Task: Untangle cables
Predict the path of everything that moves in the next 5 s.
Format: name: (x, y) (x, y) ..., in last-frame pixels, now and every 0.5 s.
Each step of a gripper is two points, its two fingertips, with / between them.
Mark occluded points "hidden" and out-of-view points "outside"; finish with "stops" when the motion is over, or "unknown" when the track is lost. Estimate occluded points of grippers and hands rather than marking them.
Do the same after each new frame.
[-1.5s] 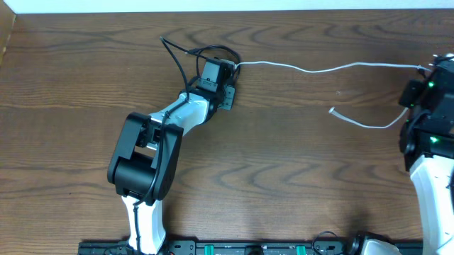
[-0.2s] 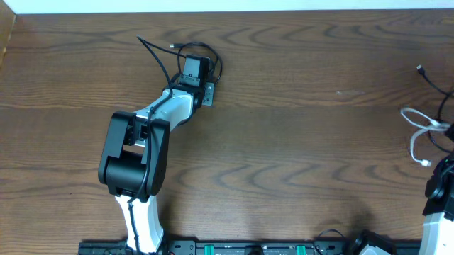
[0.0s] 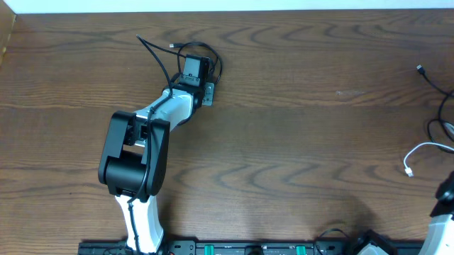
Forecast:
black cable: (199, 67) (199, 67) (199, 67) (199, 67) (199, 67) (203, 75) (248, 55) (246, 69) (271, 89) (313, 85) (379, 66)
left gripper: (200, 78)/(204, 79) (200, 78)/(204, 79) (200, 78)/(204, 79) (200, 78)/(204, 79) (200, 78)/(204, 79) (201, 79)/(204, 80) (224, 60)/(226, 64) (238, 72)/(240, 75) (258, 87)/(259, 90) (262, 89)/(263, 93) (257, 88)/(259, 92)
right gripper: outside outside outside outside outside (367, 102)/(387, 89) (296, 96)/(317, 90) (270, 85)/(293, 74) (272, 75)/(284, 64) (315, 70)/(318, 66) (383, 69)/(385, 65)

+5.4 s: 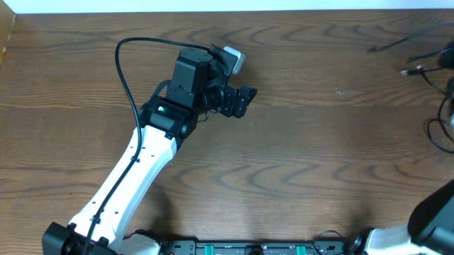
black cable: (423, 53) (433, 41) (428, 62) stops
right gripper: (440, 62)/(442, 58) outside (437, 78)/(438, 74) (434, 74)/(447, 62) (418, 53)/(432, 39) (402, 32)/(418, 15) (337, 33)/(349, 14) (288, 38)/(297, 17) (282, 40)/(292, 18) stops

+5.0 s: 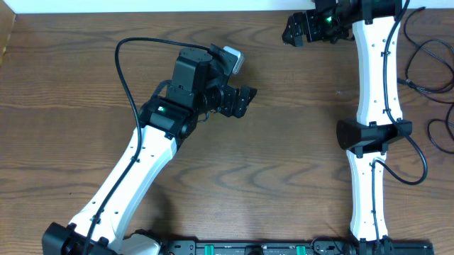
left gripper: (255, 88)/(257, 91) (255, 88)/(257, 91) (254, 89)/(256, 92) (241, 93)/(249, 102) (220, 98)/(237, 116) (177, 120)/(216, 134) (153, 131)/(189, 139) (140, 138)/(174, 140) (131, 144)/(165, 140) stops

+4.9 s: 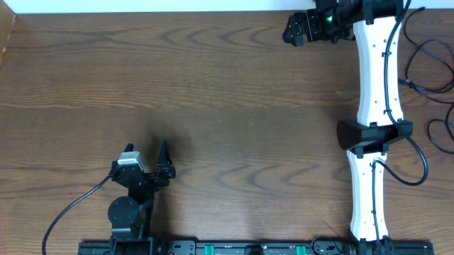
right gripper: (282, 40)/(292, 18) (284, 40)/(293, 18) (288, 35)/(294, 15) (285, 25)/(296, 10) (292, 64)/(314, 47) (299, 103)/(331, 84) (304, 137)/(343, 114) (304, 155)/(342, 134) (307, 154)/(346, 135) (318, 147)/(361, 131) (328, 140)/(376, 128)

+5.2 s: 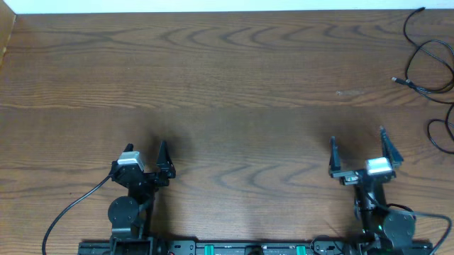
right gripper: (333, 137)/(382, 127) (333, 141)/(378, 133) stops

